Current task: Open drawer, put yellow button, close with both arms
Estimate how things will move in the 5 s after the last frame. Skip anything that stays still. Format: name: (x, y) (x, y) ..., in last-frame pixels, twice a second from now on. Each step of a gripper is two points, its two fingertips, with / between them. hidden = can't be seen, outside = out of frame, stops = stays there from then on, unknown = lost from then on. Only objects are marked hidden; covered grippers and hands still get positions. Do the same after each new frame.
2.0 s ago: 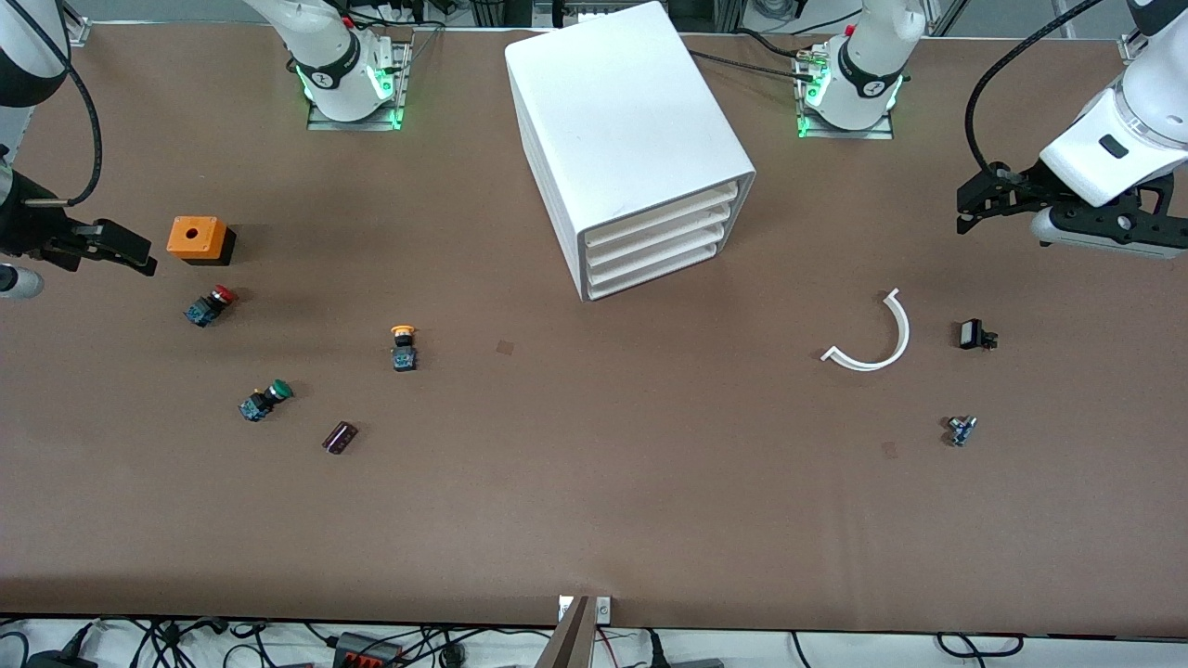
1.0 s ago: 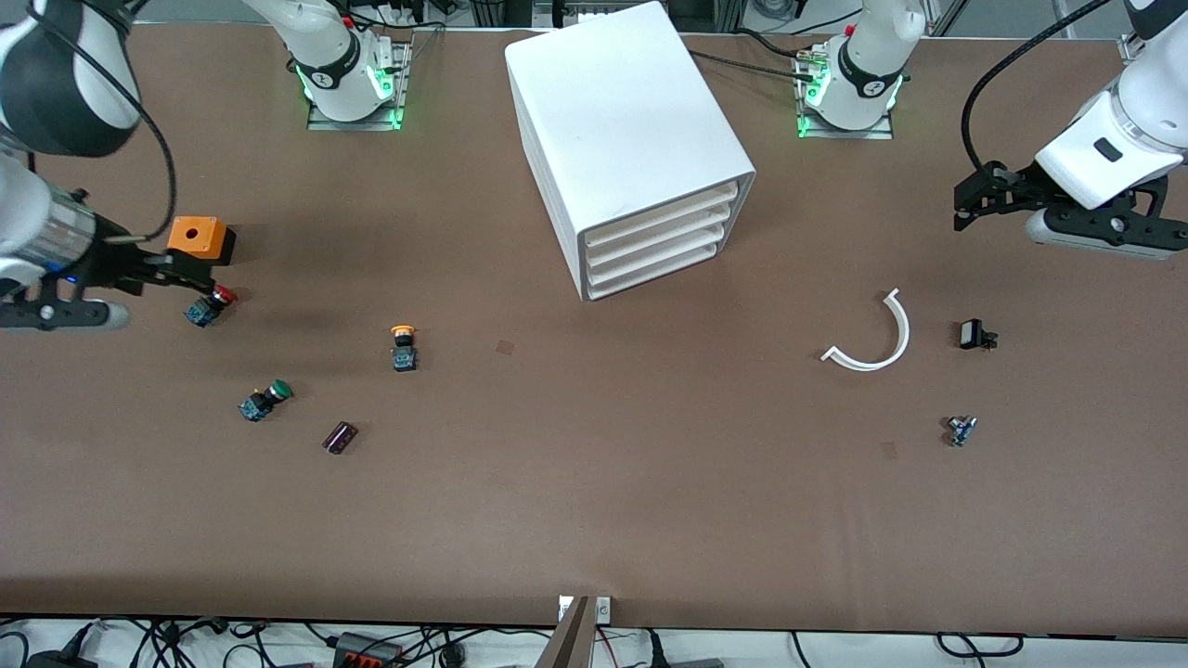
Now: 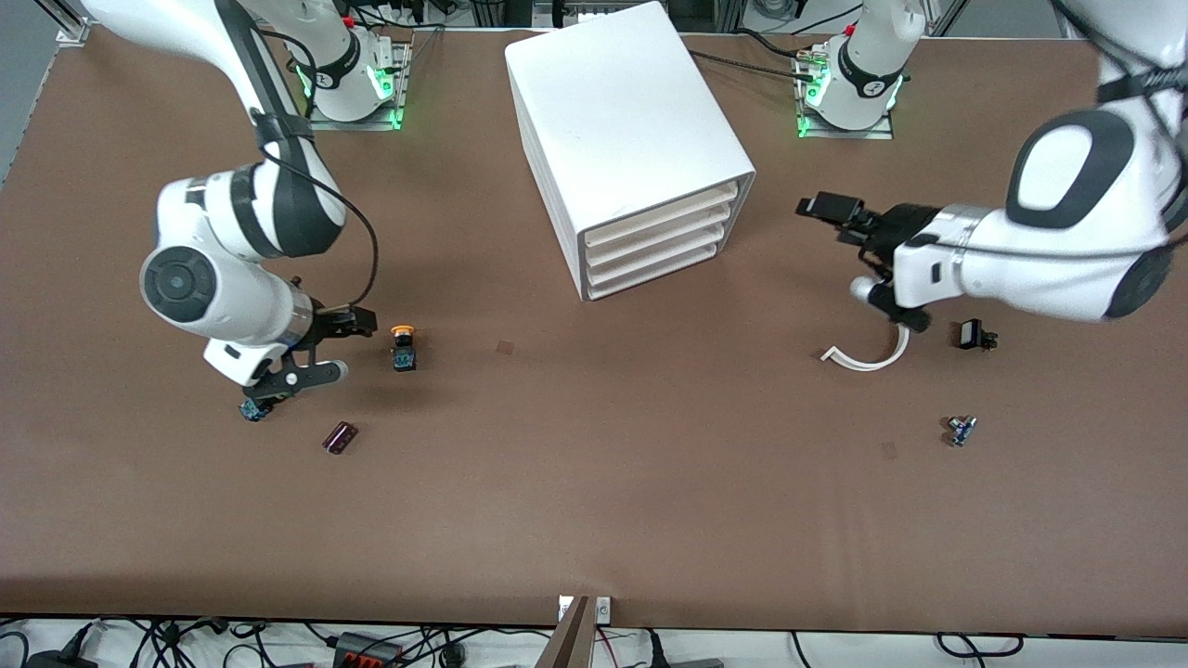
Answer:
yellow push button: (403, 347) (403, 347) (403, 347) (403, 347) (403, 347) (402, 351) (402, 367) (452, 364) (551, 316) (630, 285) (659, 276)
white drawer: (637, 148) (637, 148) (637, 148) (637, 148) (639, 154) (654, 189) (670, 226) stops
robot's left gripper: (799, 207)/(837, 233) (713, 228)/(729, 260) (686, 211)/(692, 236) (679, 198)/(682, 215) (681, 203)/(682, 206) (697, 230)/(698, 234) (722, 281)/(722, 287) (739, 273)/(742, 294) (806, 264)/(844, 276) (862, 306)/(920, 315) (879, 334)/(941, 338)
robot's right gripper: (309, 343)/(364, 332) (354, 359)/(405, 347) (374, 354)/(421, 343) (384, 350)/(415, 343) (385, 350)/(414, 343) (390, 352)/(410, 347) (386, 380)/(409, 373) (434, 366)/(461, 355) (535, 314)/(562, 303) (610, 284)/(636, 274) (642, 274)/(667, 265)

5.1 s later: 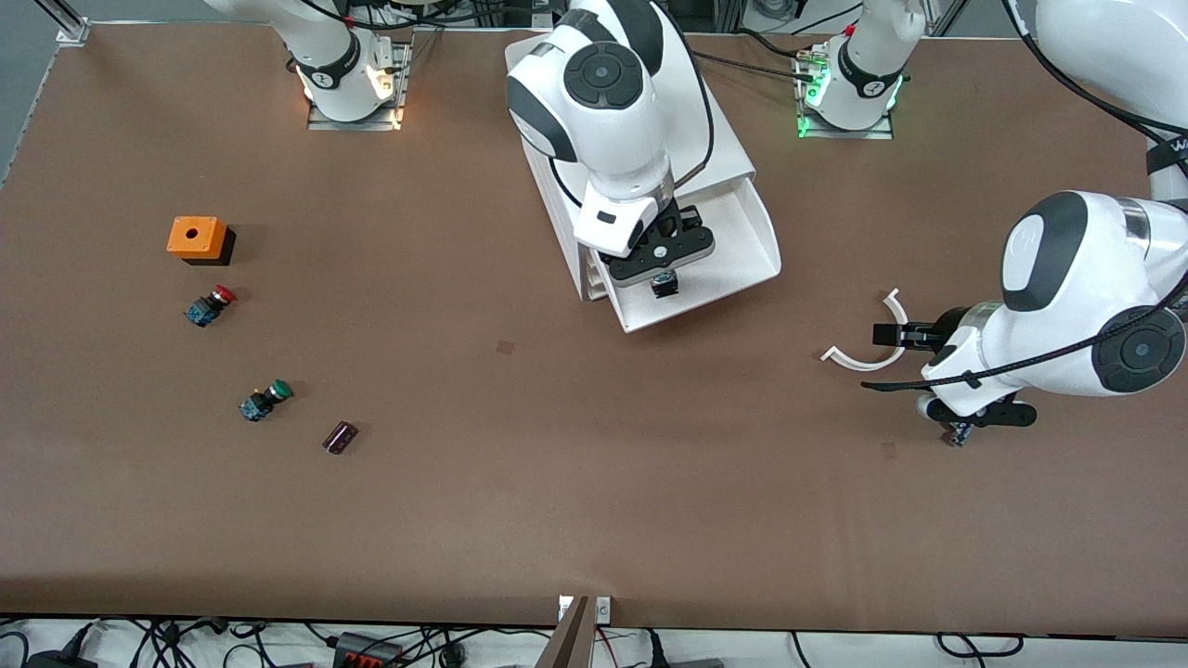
yellow push button: (663, 275) (674, 266) (677, 263) (678, 261) (678, 259) (678, 258) (676, 255) (658, 219) (651, 204) hidden hidden
white drawer: (674, 234) (674, 234) (674, 234) (674, 234) (674, 234) (674, 234) (672, 230) (654, 191) (645, 170) (638, 153) (637, 148)
robot's left gripper: (879, 334)/(941, 337) (878, 335)/(940, 338) (878, 335)/(939, 339) (878, 336)/(939, 339) (836, 353)/(895, 349) (727, 351)/(780, 340) (682, 316)/(733, 305) (666, 272)/(719, 264) (657, 254)/(709, 249) (649, 239)/(701, 235) (663, 251)/(716, 247)
robot's right gripper: (644, 275)/(669, 266) (655, 266)/(679, 257) (657, 261)/(680, 252) (641, 264)/(693, 244) (572, 297)/(636, 284) (427, 376)/(490, 379) (300, 398)/(360, 406) (230, 400)/(291, 414) (125, 367)/(186, 385) (42, 314)/(111, 325) (47, 299)/(119, 306)

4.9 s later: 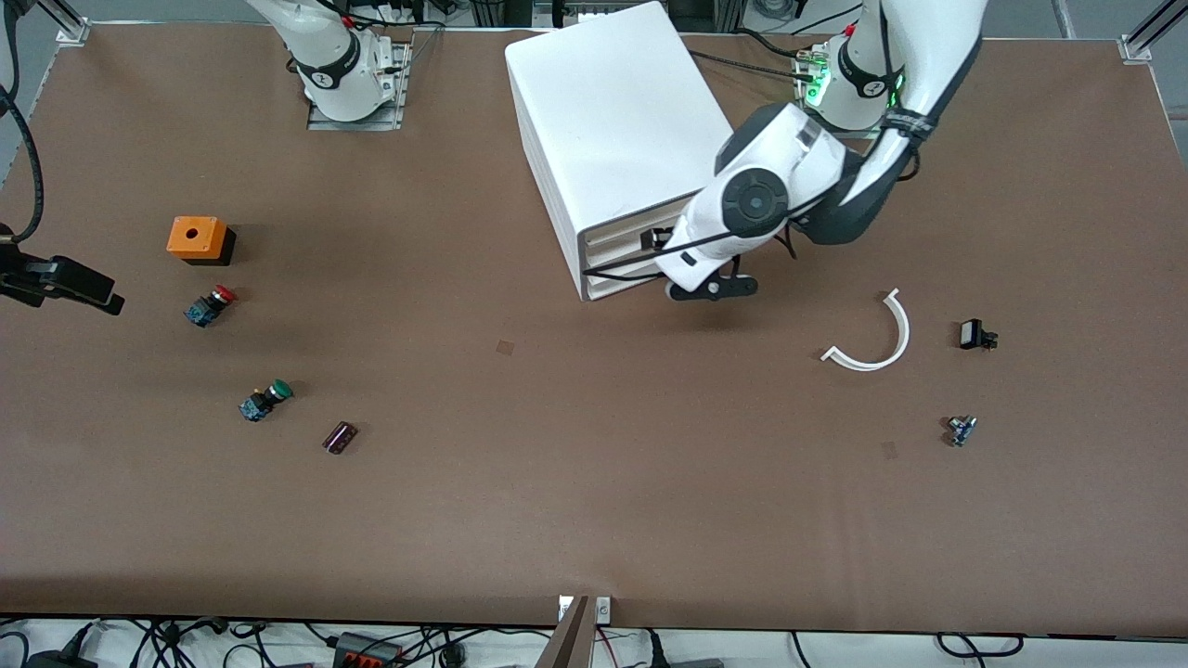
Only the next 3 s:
robot's left gripper: (656, 244)/(708, 240) (752, 306)/(811, 301) (906, 304)/(973, 303) (973, 254)/(1046, 254) (981, 250)/(1053, 252) (974, 238)/(1047, 242) (975, 238)/(1048, 241)
robot's right gripper: (45, 300)/(117, 308) (46, 296)/(119, 303) (48, 282)/(122, 288) (66, 246)/(137, 252) stops

